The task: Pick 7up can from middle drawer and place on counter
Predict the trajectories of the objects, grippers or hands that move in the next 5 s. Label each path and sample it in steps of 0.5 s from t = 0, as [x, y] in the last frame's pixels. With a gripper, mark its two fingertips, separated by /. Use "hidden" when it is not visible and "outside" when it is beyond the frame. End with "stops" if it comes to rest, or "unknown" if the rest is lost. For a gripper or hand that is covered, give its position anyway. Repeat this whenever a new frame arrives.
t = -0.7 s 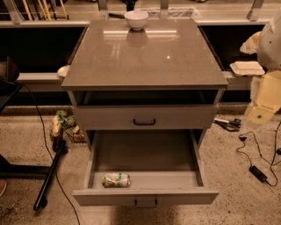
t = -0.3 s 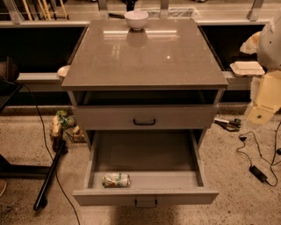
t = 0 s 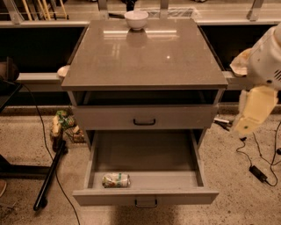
robot gripper with yellow fingers: [238, 133]/[233, 123] [196, 156]/[193, 148] [160, 166]/[159, 159] [139, 169]/[138, 161] [134, 173]/[133, 166] [125, 183]/[125, 175] [119, 186]/[120, 176] [115, 185]/[116, 175] [113, 183]/[114, 174] [112, 184]/[114, 174] [110, 185]/[114, 173]

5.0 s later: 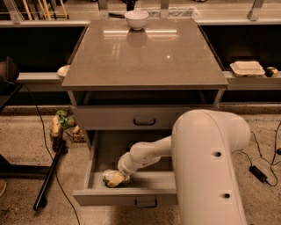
7up can: [116, 178] [118, 174] [118, 170] [118, 165] [122, 163] [126, 160] [124, 141] [123, 116] [123, 103] [122, 92] [123, 70]
robot gripper with yellow fingers: [110, 185]/[114, 173] [112, 182]/[117, 168] [113, 178]/[119, 161] [115, 174]/[119, 154] [119, 174]/[122, 152] [122, 171]/[126, 149] [120, 153]/[122, 129] [119, 129]/[119, 103] [119, 117]/[118, 91] [118, 106]/[118, 80] [121, 82]/[119, 58]

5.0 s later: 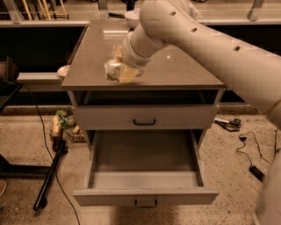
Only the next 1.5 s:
7up can: [123, 70] [124, 56] [125, 49] [127, 47]
robot gripper with yellow fingers: [121, 82]/[119, 58] [120, 68]/[120, 44] [121, 60]/[123, 37] [122, 57]/[125, 35]

